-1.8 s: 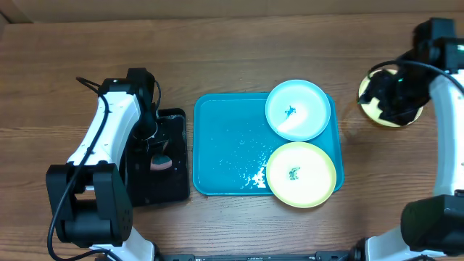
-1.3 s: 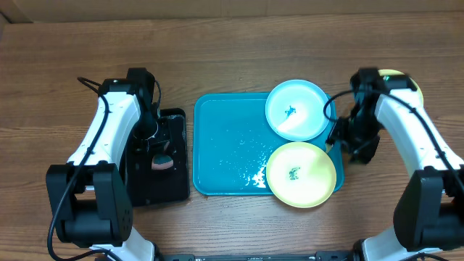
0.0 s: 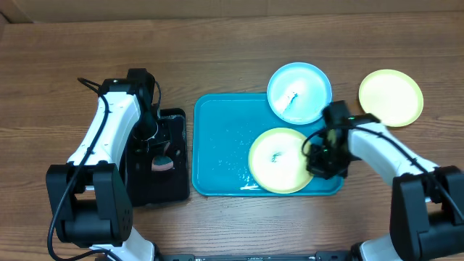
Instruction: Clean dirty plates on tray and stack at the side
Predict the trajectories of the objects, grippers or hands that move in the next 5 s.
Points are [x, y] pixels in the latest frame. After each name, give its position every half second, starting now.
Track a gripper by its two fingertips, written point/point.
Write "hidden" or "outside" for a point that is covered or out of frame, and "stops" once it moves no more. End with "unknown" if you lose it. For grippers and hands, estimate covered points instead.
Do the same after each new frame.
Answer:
yellow plate: [281, 160] [253, 159] [249, 159] [248, 159] [248, 159] [249, 161] [248, 160] [246, 157] [248, 154] [249, 156] [248, 162]
green and pink sponge: [163, 157] [166, 149] [194, 138] [237, 150] [229, 155] [254, 166] [243, 164] [225, 154] [232, 149] [247, 155] [257, 171]
robot's left gripper: [159, 154]/[159, 154] [164, 143]/[164, 143] [198, 135]/[198, 135] [231, 143]/[232, 143] [227, 151]/[228, 151] [259, 166]/[259, 166] [240, 162]/[240, 162] [214, 154]/[214, 154] [230, 143]/[230, 143] [249, 150]/[249, 150] [258, 170]/[259, 170]
robot's right gripper: [311, 176]/[311, 177] [285, 163]/[285, 163] [280, 163]/[280, 163] [280, 163]/[280, 163] [280, 163]/[280, 163] [281, 164]/[281, 164] [279, 165]/[279, 165] [276, 165]/[276, 165] [280, 165]/[280, 165] stops

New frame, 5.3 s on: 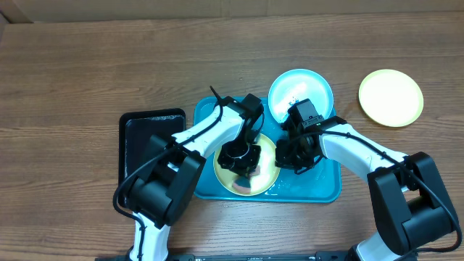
yellow plate: [246, 163] [245, 162] [247, 165] [250, 141] [255, 124] [259, 116] [254, 106] [246, 94] [253, 98] [284, 94] [332, 84]
green and pink sponge: [246, 179] [223, 164] [213, 142] [173, 145] [172, 172] [174, 176] [173, 176] stops
robot's left gripper: [243, 175]/[243, 175] [218, 158]/[219, 158] [206, 137]/[207, 137] [159, 136]/[160, 136] [170, 182]/[170, 181] [171, 176]/[171, 176] [166, 171]/[166, 171] stops
robot's right gripper: [279, 166]/[279, 166] [278, 166]/[278, 166] [280, 167]/[281, 167] [285, 137]/[285, 137] [290, 110]/[290, 110] [288, 102]/[288, 102] [279, 83]/[279, 83] [257, 82]/[257, 82] [265, 83]/[265, 83] [271, 104]/[271, 104] [342, 95]/[342, 95]

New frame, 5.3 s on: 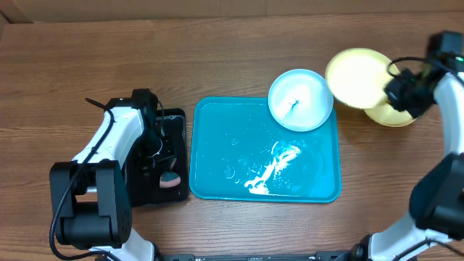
yellow plate: [360, 78] [372, 86] [384, 93] [392, 97] stops
light blue plate: [301, 100] [301, 100] [301, 100] [301, 100] [301, 100] [300, 99] [296, 95] [292, 95] [275, 104] [265, 129] [259, 137]
green and pink sponge: [170, 174] [170, 175] [170, 175] [169, 176] [169, 177] [169, 179] [169, 180] [169, 180] [169, 177] [170, 173] [196, 157]
robot's left gripper: [166, 171]/[166, 171] [166, 172]/[166, 172] [166, 174]/[166, 174] [166, 173]/[166, 173] [165, 176]/[166, 176] [165, 178]/[165, 178] [165, 178]/[165, 178] [165, 178]/[165, 178] [165, 175]/[166, 175] [166, 171]/[166, 171] [180, 140]/[180, 140]
robot's right gripper: [390, 105]/[391, 105] [416, 124]/[416, 124] [409, 116]/[416, 129] [373, 70]/[394, 82] [319, 79]/[339, 82] [317, 92]/[334, 94] [324, 95]/[325, 95] [324, 98]/[324, 98] [306, 96]/[306, 96] [298, 137]/[298, 137] [288, 141]/[288, 141]

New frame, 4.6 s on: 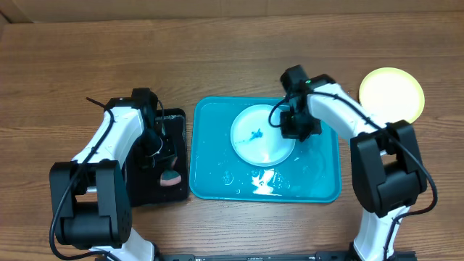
light blue plate: [263, 135] [258, 138] [252, 141] [251, 142] [252, 142] [249, 143] [243, 145] [248, 149] [252, 152] [253, 152] [243, 148]
green and pink sponge: [170, 172] [202, 153] [234, 135] [236, 146] [245, 149] [242, 145] [226, 140] [231, 146] [244, 157] [254, 153] [238, 147]
robot's left gripper: [167, 169]/[167, 169] [187, 130]/[187, 130] [234, 132]/[234, 132] [234, 146]/[234, 146] [248, 145]/[248, 145] [252, 141]/[252, 141] [219, 132]/[219, 132] [229, 144]/[229, 144] [247, 156]/[248, 156] [258, 147]/[258, 148] [233, 142]/[234, 142]
robot's right gripper: [294, 139]/[295, 139] [288, 141]/[288, 141] [285, 142]/[285, 142] [283, 144]/[283, 144] [285, 144]/[285, 144] [285, 145]/[286, 145] [278, 147]/[278, 147] [280, 148]/[281, 148] [283, 147]/[283, 147] [284, 147]/[284, 147] [276, 149]/[276, 149]

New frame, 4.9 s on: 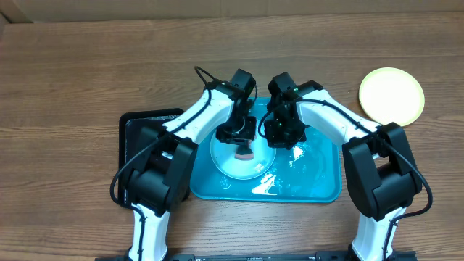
light blue plate: [244, 148] [243, 148] [243, 148] [243, 148] [243, 148] [246, 145] [268, 128] [282, 117] [281, 117] [283, 117] [296, 108]
green and pink sponge: [244, 148] [213, 143] [186, 150] [163, 160] [159, 177] [154, 175] stops
robot's left gripper: [241, 143]/[241, 143] [210, 137]/[210, 137] [179, 132]/[179, 132] [158, 162]/[159, 162] [147, 172]/[164, 165] [148, 154]/[173, 144] [152, 151]/[178, 142] [152, 150]/[178, 142] [166, 146]/[167, 145] stops
robot's right gripper: [277, 149]/[277, 149] [276, 149]/[276, 149] [276, 149]/[277, 149] [277, 149]/[277, 149] [277, 149]/[277, 149] [278, 148]/[279, 148] [304, 120]/[304, 120] [328, 107]/[328, 107] [314, 111]/[315, 111] [316, 112]/[316, 112] [317, 97]/[317, 97]

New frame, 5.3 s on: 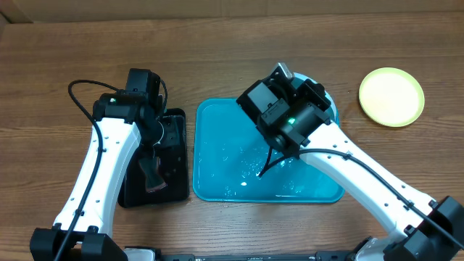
light blue plate: [304, 102] [304, 100] [303, 99] [303, 98] [292, 100] [288, 103] [321, 102] [374, 99] [390, 97] stops
robot's left gripper: [164, 146]/[169, 145] [148, 151]/[184, 143] stops
robot's right gripper: [320, 88]/[320, 88] [318, 85]/[318, 85] [318, 85]/[318, 84] [318, 85]/[318, 84] [311, 83]/[311, 83] [311, 96]/[311, 96] [373, 98]/[373, 98] [418, 125]/[418, 125] [414, 121]/[414, 121] [408, 105]/[422, 136] [418, 87]/[438, 118]

